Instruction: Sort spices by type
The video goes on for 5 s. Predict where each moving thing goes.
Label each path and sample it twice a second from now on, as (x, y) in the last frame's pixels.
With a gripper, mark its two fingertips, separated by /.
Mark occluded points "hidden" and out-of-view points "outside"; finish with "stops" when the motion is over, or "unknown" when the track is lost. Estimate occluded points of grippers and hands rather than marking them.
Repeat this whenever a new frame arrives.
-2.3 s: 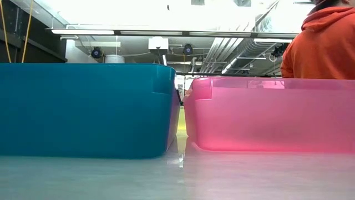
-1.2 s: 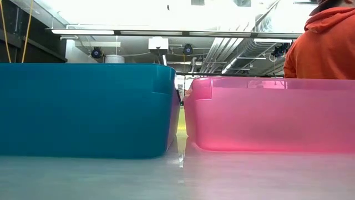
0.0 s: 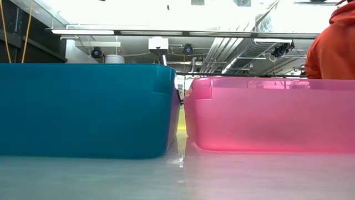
clear jar of pale spice: hidden (189, 80) (188, 92) (187, 100) (185, 100) (184, 101) (183, 101) (180, 104) stops
robot's left gripper: outside (113, 24)/outside (117, 33)/(124, 9) (139, 40)/(146, 34) (163, 63)/(169, 64) (166, 79)/(166, 79) (176, 94)/(176, 94) (180, 92)/(180, 92) (180, 102)/(180, 102) (180, 102)/(180, 102) (182, 105)/(182, 105)
robot's right gripper: outside (181, 49)/(193, 55) (189, 85)/(203, 88) (190, 90)/(205, 94) (188, 89)/(203, 94) (188, 88)/(202, 94) (186, 88)/(201, 94) (186, 93)/(201, 99) stops

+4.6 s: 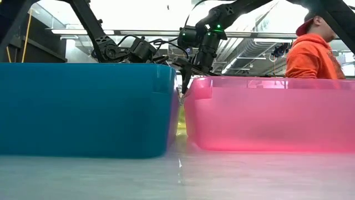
robot's left gripper: (180, 102)/(180, 102) (182, 105)/(182, 105) (183, 104)/(183, 104) (176, 94)/(176, 94) (163, 65)/(163, 65) (145, 48)/(145, 48) (142, 50)/(142, 50) (142, 50)/(142, 50) (142, 50)/(142, 50) (134, 49)/(134, 49) (127, 63)/(127, 63)
robot's right gripper: (184, 94)/(200, 99) (185, 94)/(200, 100) (183, 94)/(201, 100) (184, 93)/(202, 98) (194, 66)/(208, 71) (219, 68)/(229, 64) (236, 68)/(245, 65) (260, 88)/(285, 91) (231, 87)/(252, 100) (237, 78)/(238, 78) (227, 82)/(227, 82)

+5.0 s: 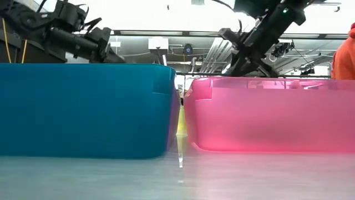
jar of brown spice: hidden hidden hidden hidden hidden hidden (186, 100) (187, 100) (186, 101) (182, 105) (182, 106)
robot's left gripper: (127, 63)/(127, 63) (125, 66)/(125, 66) (127, 76)/(127, 76) (129, 80)/(129, 80) (132, 86)/(132, 86) (133, 95)/(133, 95) (134, 99)/(134, 99) stops
robot's right gripper: (227, 82)/(227, 82) (205, 85)/(205, 85) (203, 89)/(203, 89) (199, 95)/(199, 95) (200, 96)/(200, 96) (199, 96)/(199, 96) (189, 99)/(189, 99) (185, 90)/(185, 90) (195, 101)/(195, 101) (189, 105)/(189, 105) (185, 104)/(185, 104)

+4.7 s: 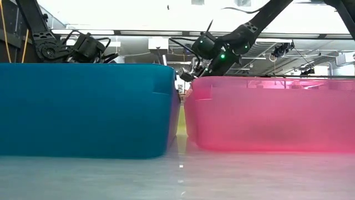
robot's left gripper: (135, 101)/(135, 101) (135, 101)/(135, 101) (135, 101)/(135, 101) (135, 101)/(135, 101) (135, 101)/(135, 101) (135, 101)/(135, 101) (135, 101)/(135, 101) (139, 64)/(139, 64) (116, 20)/(116, 20) (105, 36)/(105, 36) (103, 41)/(103, 41)
robot's right gripper: (188, 107)/(188, 107) (190, 107)/(190, 107) (192, 107)/(192, 107) (187, 111)/(187, 111) (183, 114)/(183, 114) (177, 105)/(177, 105) (175, 102)/(175, 102) (192, 82)/(192, 82) (217, 71)/(217, 71) (229, 57)/(229, 57) (256, 59)/(256, 59)

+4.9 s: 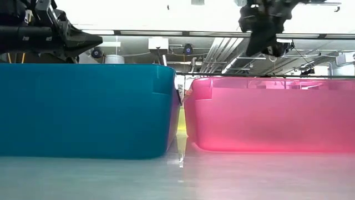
robot's left gripper: (103, 40)/(103, 40) (103, 42)/(103, 42) (103, 42)/(103, 42) (101, 43)/(101, 43) (92, 48)/(92, 48) (92, 48)/(92, 48) (90, 45)/(90, 45) stops
robot's right gripper: (247, 56)/(247, 56) (256, 46)/(256, 46) (264, 47)/(264, 47) (271, 80)/(271, 80) (278, 62)/(278, 62) (280, 43)/(280, 43) stops

